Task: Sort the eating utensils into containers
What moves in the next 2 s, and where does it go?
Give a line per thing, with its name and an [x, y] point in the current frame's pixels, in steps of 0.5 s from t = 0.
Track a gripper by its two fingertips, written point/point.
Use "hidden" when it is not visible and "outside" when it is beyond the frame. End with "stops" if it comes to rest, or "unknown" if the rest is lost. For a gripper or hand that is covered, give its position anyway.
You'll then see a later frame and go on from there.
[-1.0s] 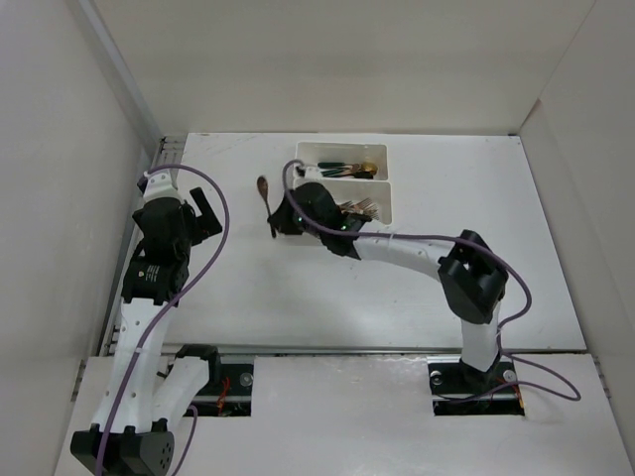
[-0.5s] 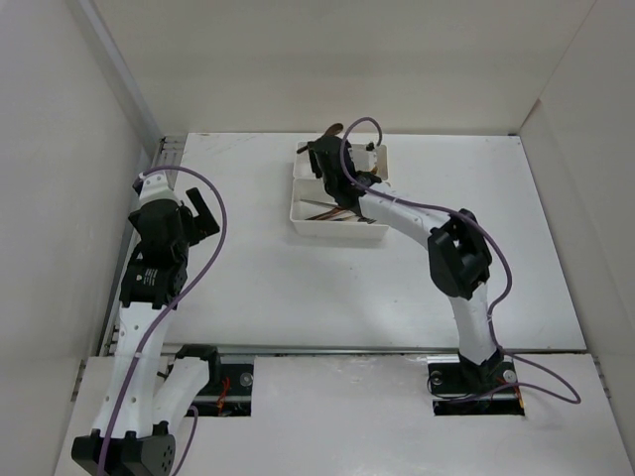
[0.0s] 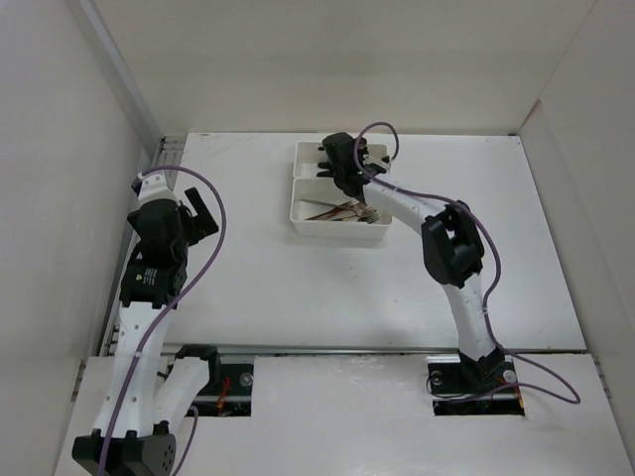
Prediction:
brown wooden spoon: [343, 147] [330, 164] stops
robot's left gripper: [169, 227]/[205, 212] [165, 228]/[201, 212] [157, 229]/[193, 212] [150, 233]/[186, 215] [144, 234]/[180, 214]
robot's right gripper: [334, 148]/[334, 148] [333, 136]/[334, 160] [383, 93]/[407, 112] [502, 123]/[540, 139] [510, 133]/[548, 150]

